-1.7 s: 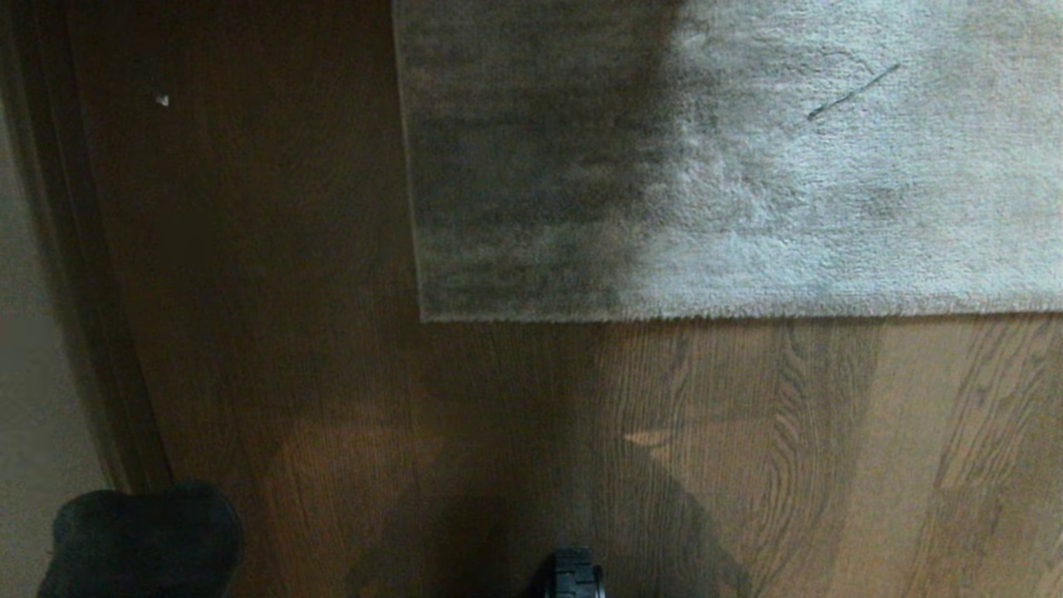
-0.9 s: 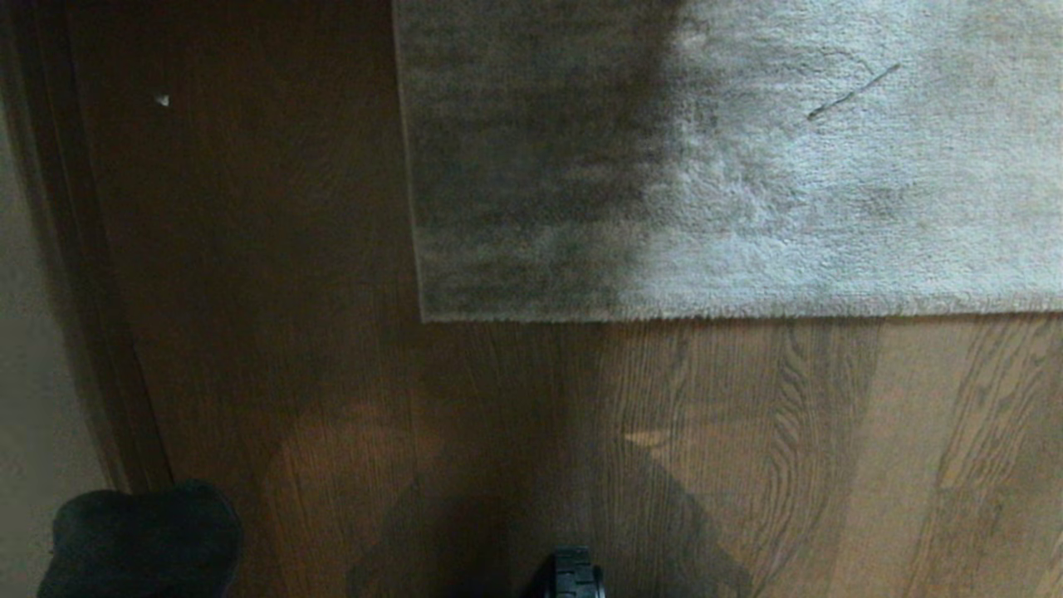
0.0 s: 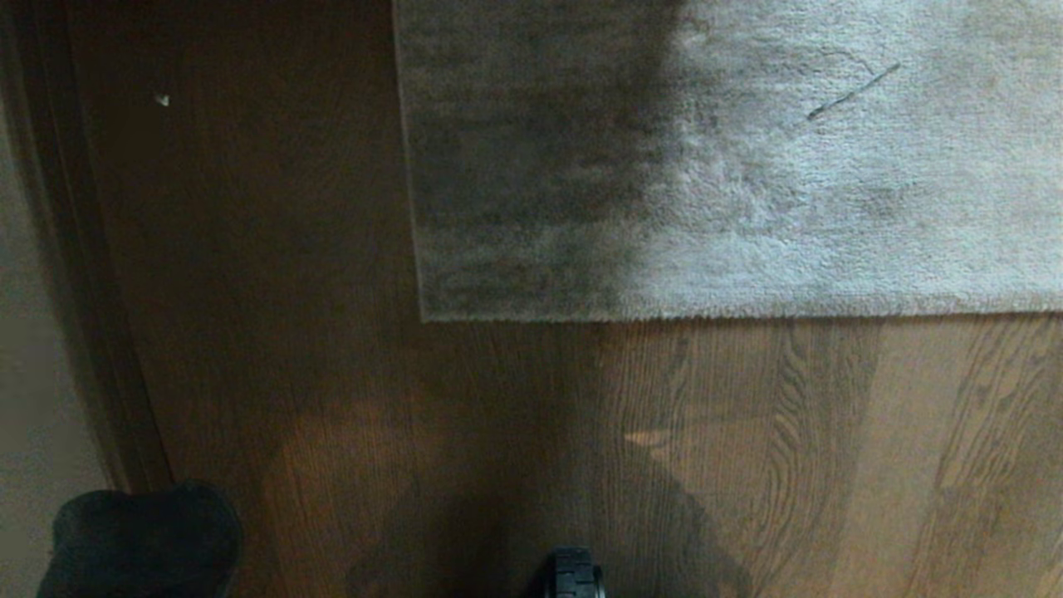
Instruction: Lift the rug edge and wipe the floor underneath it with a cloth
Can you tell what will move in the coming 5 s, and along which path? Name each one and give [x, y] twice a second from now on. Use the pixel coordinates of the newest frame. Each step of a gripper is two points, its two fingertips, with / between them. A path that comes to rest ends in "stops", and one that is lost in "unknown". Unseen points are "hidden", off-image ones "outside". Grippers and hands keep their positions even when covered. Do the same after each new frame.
robot's right gripper: outside outside outside outside outside [1054, 406]/[1057, 405] [980, 386]/[982, 386] [891, 411]/[935, 406] [806, 444]/[848, 426] [741, 411]/[786, 394] [703, 406]/[751, 400]

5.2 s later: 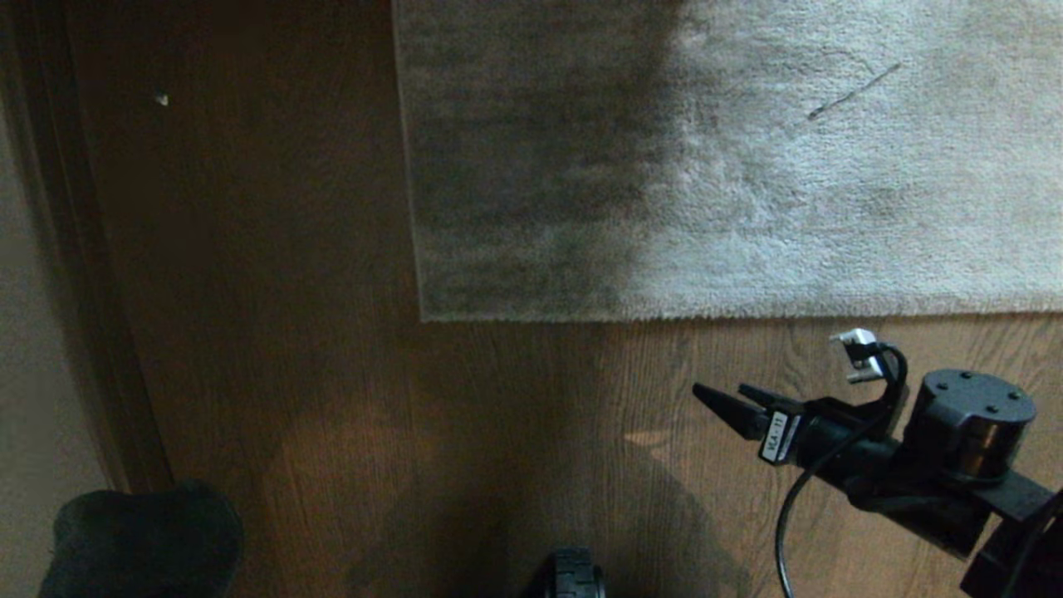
robot's right gripper: [697, 403]/[748, 403] [670, 382]/[725, 395] [651, 363]/[707, 386] [653, 339]/[708, 368] [616, 305]/[665, 343] [567, 304]/[612, 345] [547, 319]/[593, 357] [547, 310]/[592, 346] [570, 291]/[612, 329] [573, 263]/[614, 302] [572, 245]/[617, 284]

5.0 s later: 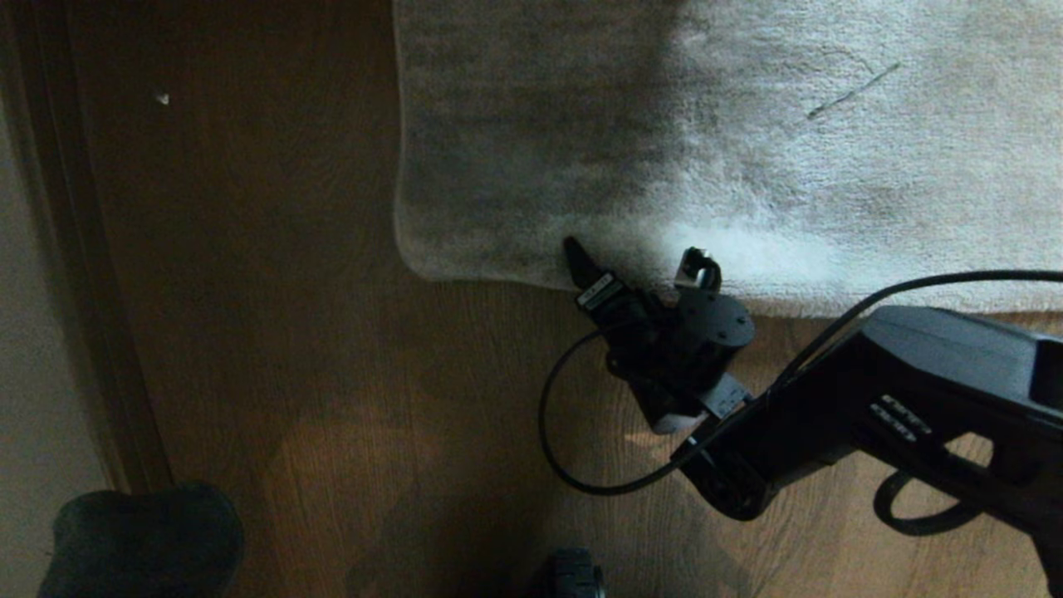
robot's right gripper: [572, 245]/[617, 284] [555, 250]/[605, 289] [556, 244]/[607, 284] [555, 234]/[608, 274] [551, 218]/[606, 258] [546, 198]/[602, 239] [502, 255]/[570, 286] [511, 273]/[577, 300] [548, 248]/[605, 288] [540, 210]/[592, 257] [532, 214]/[585, 259]

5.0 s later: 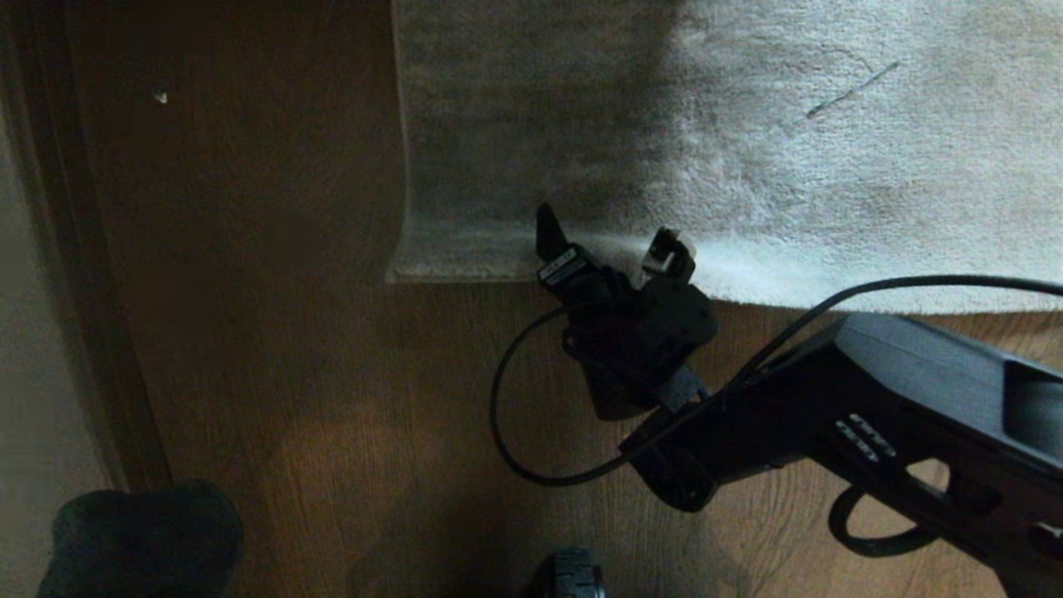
robot's right gripper: [532, 214]/[585, 259] [531, 213]/[584, 257] [526, 214]/[581, 256] [525, 217]/[580, 258] [481, 230]/[544, 270] [479, 242]/[542, 279] [481, 244]/[543, 281] [505, 261]/[531, 276] [516, 276]/[525, 280] [524, 257]/[532, 262] [556, 200]/[563, 207]

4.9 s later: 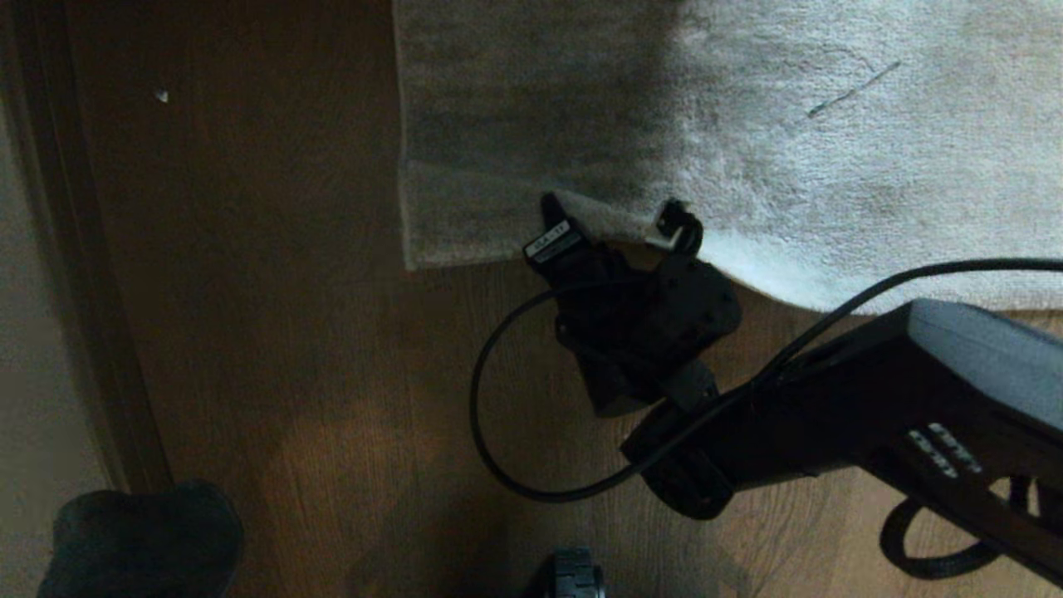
gray rug: [747, 143] [761, 137] [777, 133] [784, 131] [792, 130] [800, 129] [807, 128] [821, 128] [828, 128] stops
robot's right gripper: [553, 206]/[560, 213] [573, 165]/[580, 174] [620, 127]/[625, 137] [638, 109]/[643, 119] [648, 89]/[652, 101] [666, 50]/[668, 64] [681, 27]/[682, 42] outside/[719, 17] outside/[740, 5] outside/[748, 9] outside/[753, 9]

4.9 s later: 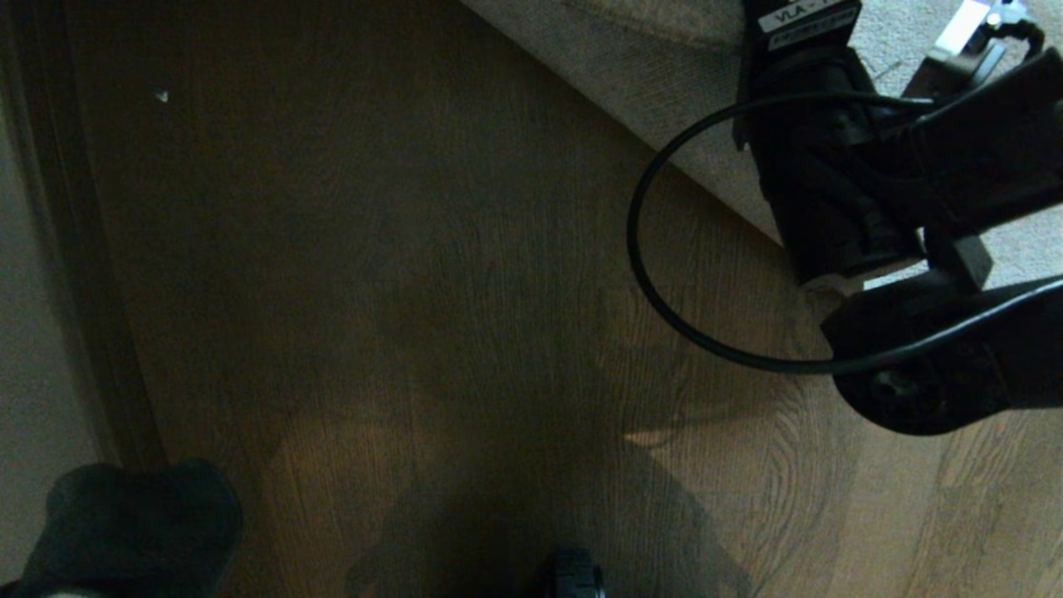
green and white cloth: [133, 537] [169, 538] [205, 524] [290, 465] [420, 394] [490, 331] [561, 269] [547, 230] [473, 186] [439, 218] [457, 309]
robot's left gripper: outside [100, 578]/[108, 581] [165, 549]/[171, 552] [267, 444]/[272, 447] [414, 382]/[420, 384] [513, 330]/[519, 331] [565, 265]/[571, 264] [553, 217]/[558, 216] [468, 175]/[472, 174] [420, 192]/[425, 190] [451, 324]/[457, 324]
robot's right gripper: outside/[752, 8] outside/[757, 10] [751, 5]/[750, 20] [738, 6]/[737, 22] [735, 11]/[735, 26] stops

